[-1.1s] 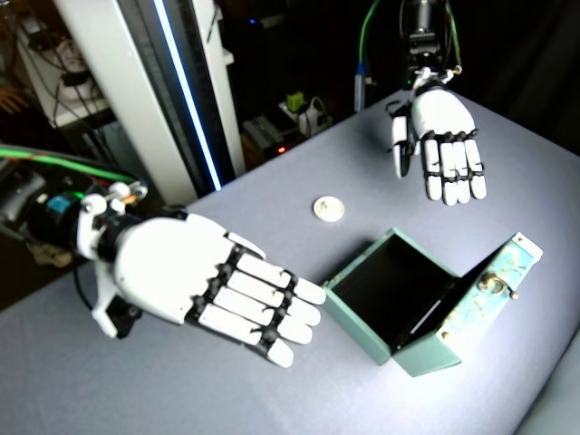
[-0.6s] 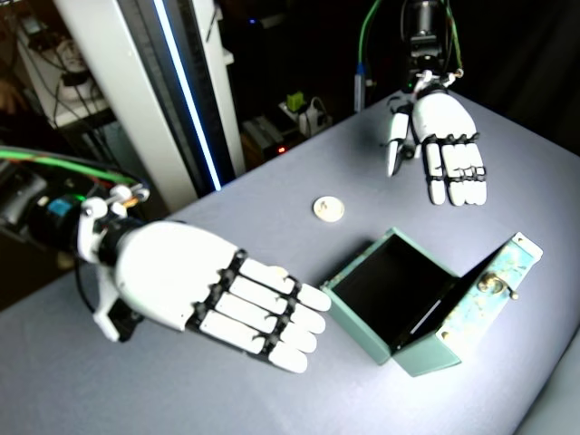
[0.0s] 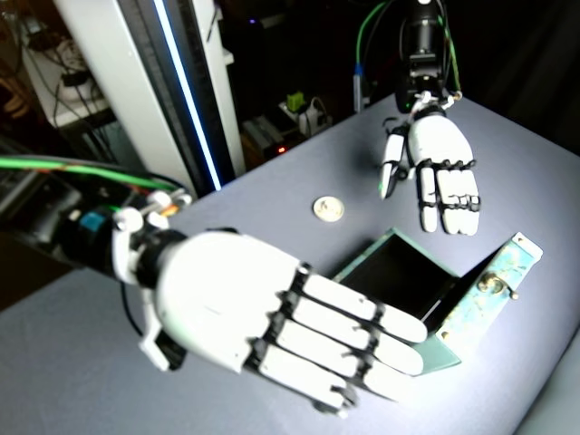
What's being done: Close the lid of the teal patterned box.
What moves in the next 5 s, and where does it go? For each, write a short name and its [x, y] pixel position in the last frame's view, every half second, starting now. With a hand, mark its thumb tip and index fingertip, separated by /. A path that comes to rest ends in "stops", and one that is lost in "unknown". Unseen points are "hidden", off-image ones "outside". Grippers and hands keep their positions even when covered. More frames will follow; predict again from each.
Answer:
teal patterned box lid: [469, 305] [472, 308] [475, 311] [478, 314] [474, 309] [460, 301] [444, 292] [427, 283] [410, 280] stops
left robot hand: [317, 304]/[423, 334] [355, 303]/[451, 351] [392, 302]/[478, 368] [430, 301]/[506, 385] [427, 289]/[494, 363] [402, 270]/[464, 332] [372, 250]/[430, 299] [341, 231]/[396, 266] [312, 219]/[374, 262] [251, 194]/[333, 225] [198, 170]/[279, 182]
right robot hand: [383, 196]/[430, 229] [375, 203]/[422, 240] [366, 210]/[414, 252] [358, 217]/[407, 263] [362, 216]/[414, 261] [361, 209]/[410, 254] [359, 202]/[403, 244] [357, 194]/[396, 235] [354, 181]/[381, 218] [374, 157]/[416, 179] [398, 134]/[455, 132]

